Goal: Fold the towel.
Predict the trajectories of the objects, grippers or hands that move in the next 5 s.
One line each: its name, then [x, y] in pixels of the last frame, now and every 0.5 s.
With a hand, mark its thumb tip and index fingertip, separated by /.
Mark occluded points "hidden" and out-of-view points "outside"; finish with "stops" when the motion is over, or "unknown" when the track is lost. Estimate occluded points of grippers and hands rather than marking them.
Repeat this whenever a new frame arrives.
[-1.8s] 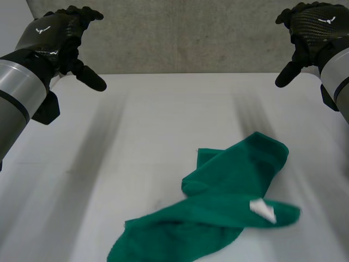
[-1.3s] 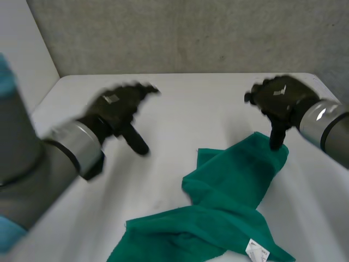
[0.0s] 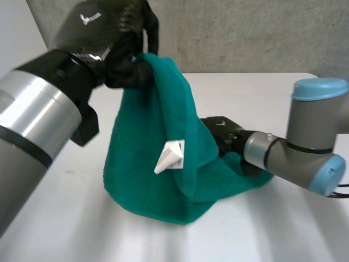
green towel: [172, 156] [183, 41] [177, 114] [176, 142] [177, 142] [178, 140] [180, 138] [169, 130] [174, 132] [183, 136] [183, 131]
left robot hand: [146, 72]/[153, 55] outside [116, 144]/[117, 114] [127, 166]/[138, 124] [146, 182]/[158, 154] [137, 158]/[146, 145] [109, 117]/[118, 101] [86, 92]/[93, 71] [78, 101]/[83, 83] [74, 117]/[75, 106] [76, 115]/[77, 104]
right robot hand: [218, 155]/[201, 134] outside [201, 175]/[188, 146] [223, 158]/[209, 119] [244, 159]/[229, 114] [248, 158]/[232, 114] [248, 141]/[229, 101] [246, 152]/[228, 122] [267, 150]/[249, 129] [293, 145]/[277, 133] [280, 149]/[267, 135]

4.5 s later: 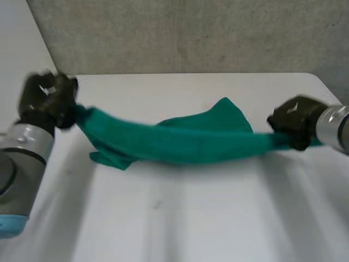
green towel: [183, 136] [183, 131] [183, 126] [182, 122] [180, 123] [179, 123] [183, 126] [188, 130] [192, 133] [194, 135] [211, 138]
left robot hand: [74, 117]/[75, 106] [76, 115]/[77, 104] [79, 113]/[79, 102] [78, 110]/[77, 100] [67, 105]/[66, 96] [69, 105]/[67, 97] [76, 108]/[75, 99] [84, 110]/[83, 101] [91, 117]/[92, 99] [99, 131]/[101, 92] [102, 142]/[105, 95]
right robot hand: [293, 145]/[277, 133] [280, 149]/[267, 135] [266, 152]/[257, 137] [256, 157]/[251, 139] [259, 162]/[257, 137] [257, 150]/[258, 141] [265, 135]/[264, 127] [273, 121]/[270, 112] [280, 123]/[275, 108] [288, 149]/[280, 120] [317, 150]/[311, 131]

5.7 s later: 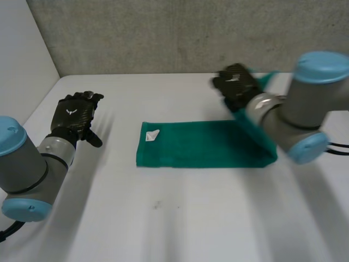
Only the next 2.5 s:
green towel: [221, 139] [197, 144] [197, 144] [188, 146] [176, 149] [167, 152]
left robot hand: [100, 145]/[103, 97] [110, 142]/[115, 93] [117, 146]/[123, 96] [127, 155]/[131, 107] [137, 164]/[139, 121] [145, 172]/[145, 132]
right robot hand: [232, 109]/[219, 90] [201, 133]/[184, 96] [241, 151]/[234, 130] [235, 155]/[228, 132] [212, 156]/[203, 125] [194, 156]/[183, 118]

